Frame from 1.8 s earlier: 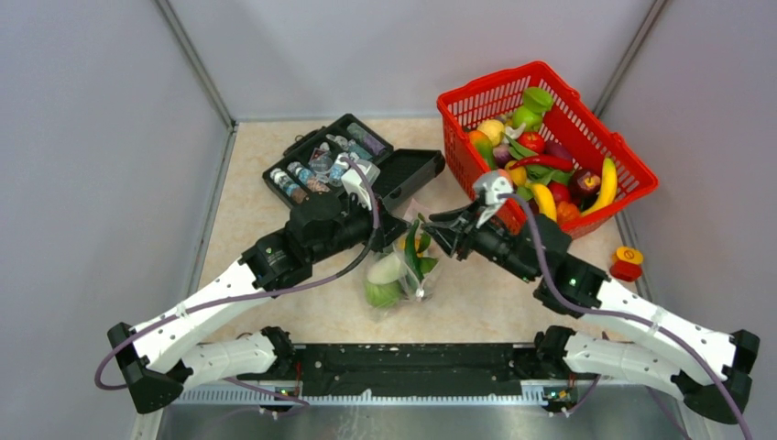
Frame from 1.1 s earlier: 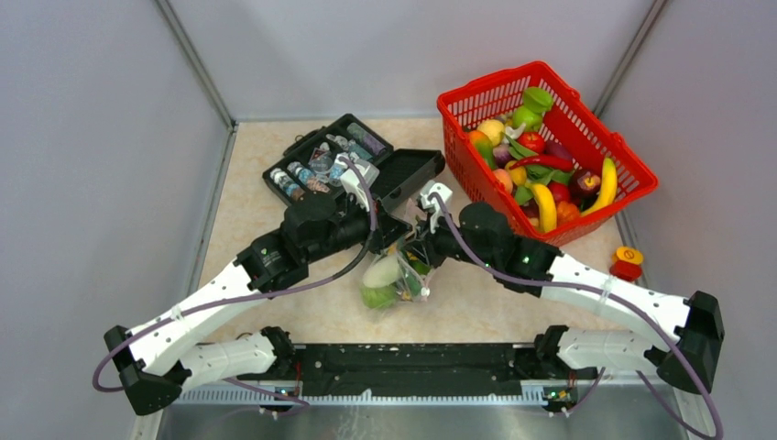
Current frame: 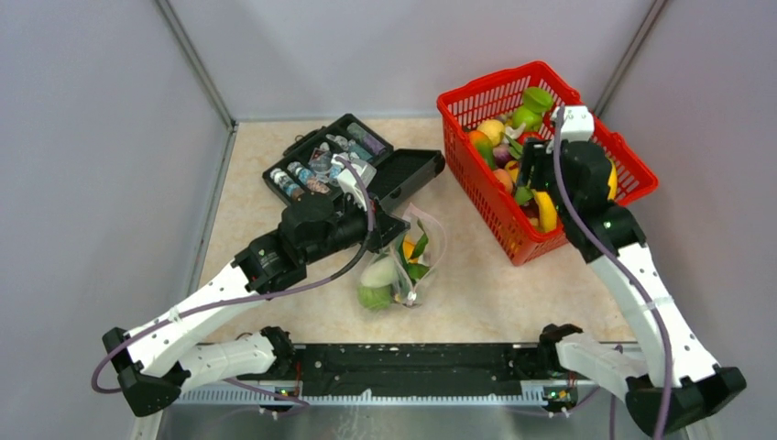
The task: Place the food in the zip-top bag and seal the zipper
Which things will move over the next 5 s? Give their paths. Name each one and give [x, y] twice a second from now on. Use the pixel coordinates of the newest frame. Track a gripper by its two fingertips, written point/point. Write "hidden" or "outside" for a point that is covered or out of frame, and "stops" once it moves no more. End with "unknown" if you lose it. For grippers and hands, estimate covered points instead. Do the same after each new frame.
small orange pumpkin: hidden [566, 213] [566, 213] [561, 214] [557, 208] [552, 186] [536, 168] [480, 182] [433, 223] [417, 253] [416, 262]
robot's left gripper: [410, 224]/[410, 224] [409, 225]/[409, 225] [402, 226]/[402, 226] [397, 227]/[397, 227] [392, 224]/[392, 224] [391, 223]/[391, 223] [393, 224]/[393, 224] [400, 225]/[400, 225] stops
robot's right gripper: [522, 159]/[550, 158] [542, 181]/[570, 185] [556, 195]/[583, 199] [543, 211]/[567, 214] [542, 199]/[558, 202] [545, 168]/[561, 171] [530, 146]/[543, 148] [473, 169]/[481, 161] [412, 222]/[416, 210] [409, 230]/[417, 214] [425, 225]/[437, 209]

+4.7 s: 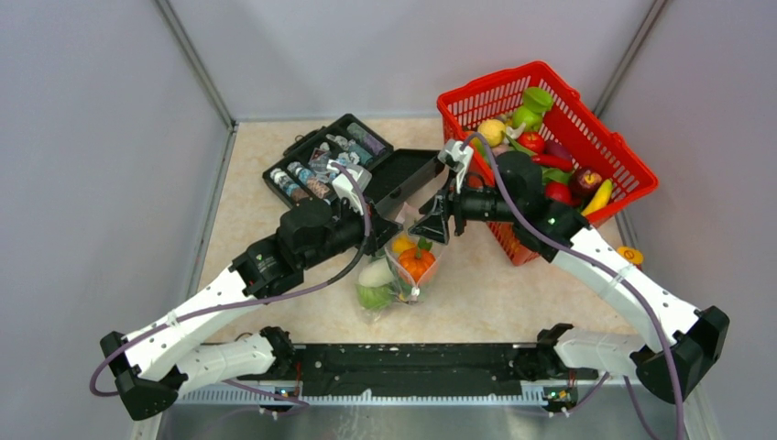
clear zip-top bag: [399, 261] [400, 261] [408, 253] [417, 247] [456, 249] [470, 266] [474, 265] [475, 259] [470, 264] stops
small orange pumpkin: [416, 263] [417, 261] [424, 261] [431, 261] [459, 273] [481, 289] [479, 289] [483, 281] [481, 284] [483, 273] [478, 278]
long green cucumber: [401, 272] [401, 272] [400, 271] [403, 270] [482, 272] [485, 295] [481, 296] [492, 281] [486, 287] [477, 286] [475, 288]
yellow bell pepper: [403, 247] [403, 246] [403, 242] [404, 238] [429, 236] [437, 263] [441, 262] [438, 261] [432, 271] [429, 271] [425, 276]
white radish with green leaves: [381, 271] [382, 271] [388, 264] [396, 259] [442, 256] [454, 279] [454, 277] [453, 272] [450, 280] [449, 273] [444, 278]
round green cabbage: [375, 293] [376, 293] [382, 290] [392, 285] [467, 246] [482, 260] [484, 259] [480, 252] [472, 255] [464, 248] [459, 254]
robot's left gripper: [402, 225]/[402, 225] [402, 225]/[402, 225] [402, 225]/[402, 225] [404, 224]/[404, 224] [371, 209]/[401, 225] [383, 232]/[411, 252] [382, 229]/[410, 237] [372, 221]/[399, 225] [369, 246]/[392, 252] [367, 254]/[389, 265] [369, 238]/[387, 257]
robot's right gripper: [409, 229]/[418, 212] [434, 221]/[449, 205] [432, 237]/[434, 236] [446, 221]/[446, 221] [471, 212]/[471, 212] [489, 216]/[489, 216] [479, 217]/[479, 217] [470, 213]/[470, 213] [457, 218]/[457, 218] [453, 221]/[453, 221] [442, 229]/[442, 229]

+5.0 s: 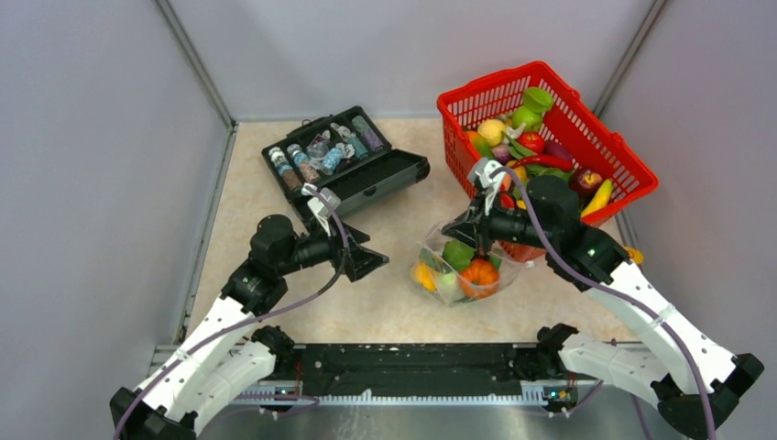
clear zip-top bag: [464, 264] [460, 277] [445, 262] [442, 258] [442, 260] [440, 260] [433, 259] [432, 257] [431, 257] [423, 260] [419, 261]
small orange pumpkin: [478, 278] [478, 286] [460, 265] [458, 261] [459, 263] [457, 260] [454, 255] [451, 251] [449, 251] [441, 254] [437, 253]
long green cucumber: [475, 288] [471, 303] [455, 287] [454, 284] [454, 286] [453, 284] [451, 281] [449, 280] [448, 280] [442, 282] [439, 282]
yellow bell pepper: [425, 276] [421, 290] [410, 279] [408, 277] [408, 278] [408, 277] [406, 277] [405, 277] [403, 280] [397, 285] [395, 287]
white radish with green leaves: [444, 278] [444, 290] [430, 274] [429, 271] [429, 272] [430, 271] [429, 270] [428, 269] [426, 270] [419, 273] [415, 274]
round green cabbage: [459, 254] [461, 266] [437, 247] [435, 244] [435, 247] [433, 248] [430, 247] [427, 246] [424, 246] [416, 248] [412, 249]
robot's left gripper: [371, 238]/[388, 257] [403, 256]/[408, 290] [395, 235]/[411, 270] [399, 229]/[412, 263] [403, 233]/[410, 254] [405, 237]/[405, 238] [399, 234]/[399, 234] [394, 235]/[394, 235] [390, 241]/[390, 241] [385, 245]/[385, 245] [376, 253]/[376, 253]
robot's right gripper: [442, 229]/[442, 229] [440, 236]/[440, 236] [416, 224]/[416, 224] [415, 226]/[415, 226] [415, 228]/[415, 228] [415, 228]/[415, 227] [444, 207]/[459, 188] [493, 205]/[514, 194] [480, 230]/[495, 217] [472, 235]/[488, 219] [464, 240]/[476, 222]

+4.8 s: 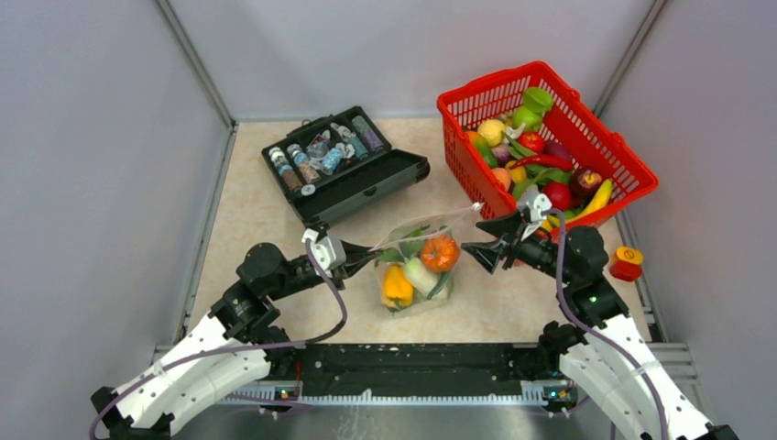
clear zip-top bag: [421, 260] [414, 262] [410, 263] [410, 265] [410, 265] [410, 266] [409, 267] [407, 268] [407, 269] [405, 270] [407, 263]
small orange pumpkin: [439, 253] [431, 254] [427, 257] [427, 259] [427, 260] [427, 262] [426, 263] [424, 264] [424, 264] [422, 263] [427, 256]
long green cucumber: [441, 282] [435, 283] [431, 285] [432, 286] [432, 287] [432, 289] [430, 290] [428, 291] [427, 292] [425, 292] [431, 283]
yellow bell pepper: [397, 286] [391, 291] [388, 295] [388, 295] [387, 296] [387, 298] [386, 298] [384, 299] [384, 299] [382, 300] [385, 290]
white radish with green leaves: [418, 273] [411, 276] [407, 279] [408, 281] [407, 282] [407, 284] [406, 285] [404, 286] [403, 286] [402, 286] [406, 279]
round green cabbage: [415, 248] [407, 250] [402, 252] [403, 253] [403, 254] [402, 256] [401, 257] [399, 259] [398, 260] [398, 261] [416, 277]
robot's left gripper: [383, 250]/[383, 250] [372, 256]/[372, 256] [375, 260]/[375, 260] [375, 265]/[375, 265] [373, 266]/[373, 266] [373, 267]/[373, 267] [373, 266]/[373, 266] [369, 265]/[369, 265] [369, 265]/[369, 265] [369, 265]/[369, 265] [356, 242]/[370, 272]
robot's right gripper: [463, 242]/[475, 224] [460, 245]/[470, 223] [456, 246]/[459, 221] [453, 234]/[455, 207] [454, 246]/[449, 224] [450, 238]/[446, 219] [448, 233]/[446, 226] [448, 229]/[447, 227] stops

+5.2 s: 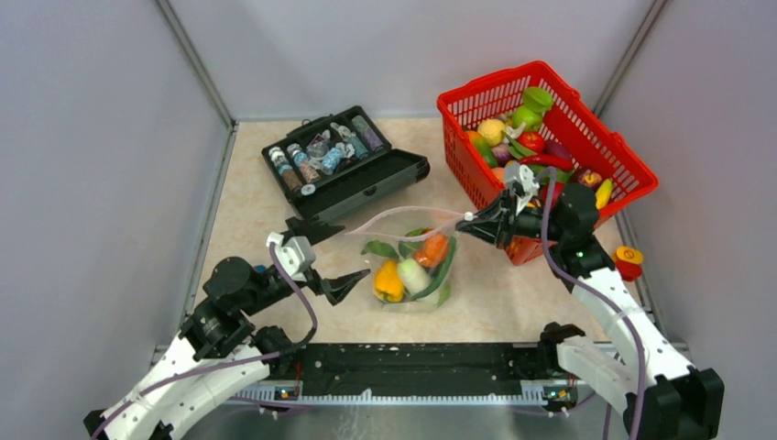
clear zip-top bag: [410, 255] [417, 259] [420, 262] [418, 266] [418, 269] [420, 273] stops
small orange pumpkin: [432, 250] [437, 254] [438, 258] [439, 261] [439, 262] [439, 268] stops
long green cucumber: [438, 276] [441, 281] [438, 286] [435, 291] [434, 293] [431, 297] stops
round green cabbage: [433, 290] [437, 295] [437, 299] [437, 300] [437, 301] [436, 305] stops
robot's left gripper: [349, 228]/[371, 268] [400, 208]/[410, 254] [422, 208]/[427, 254] [434, 202]/[438, 248] [432, 216]/[434, 256] [428, 225]/[430, 246] [429, 237]/[429, 237] [427, 214]/[432, 258] [427, 222]/[431, 264] [429, 220]/[434, 258] [432, 242]/[433, 245]
robot's right gripper: [456, 225]/[456, 225] [460, 232]/[460, 232] [458, 240]/[458, 240] [458, 245]/[458, 245] [459, 249]/[459, 249] [461, 252]/[461, 252] stops

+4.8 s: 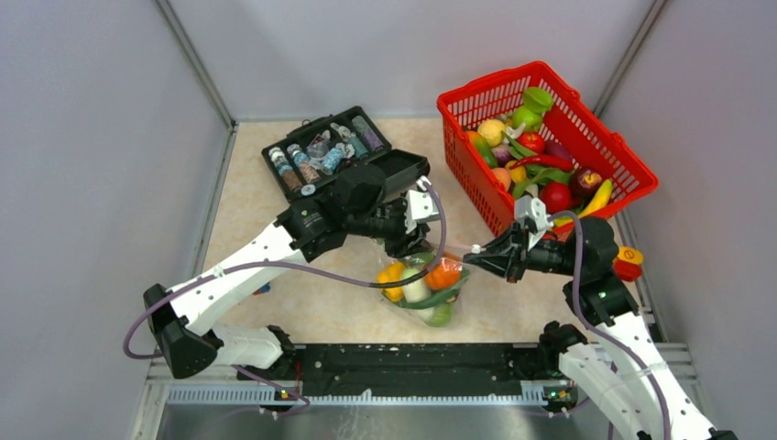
robot's left gripper: [431, 233]/[433, 248] [432, 247]/[432, 247] [432, 250]/[432, 250] [433, 246]/[434, 252] [440, 233]/[442, 263] [470, 244]/[470, 268] [481, 248]/[481, 256] [481, 252]/[481, 253] stops

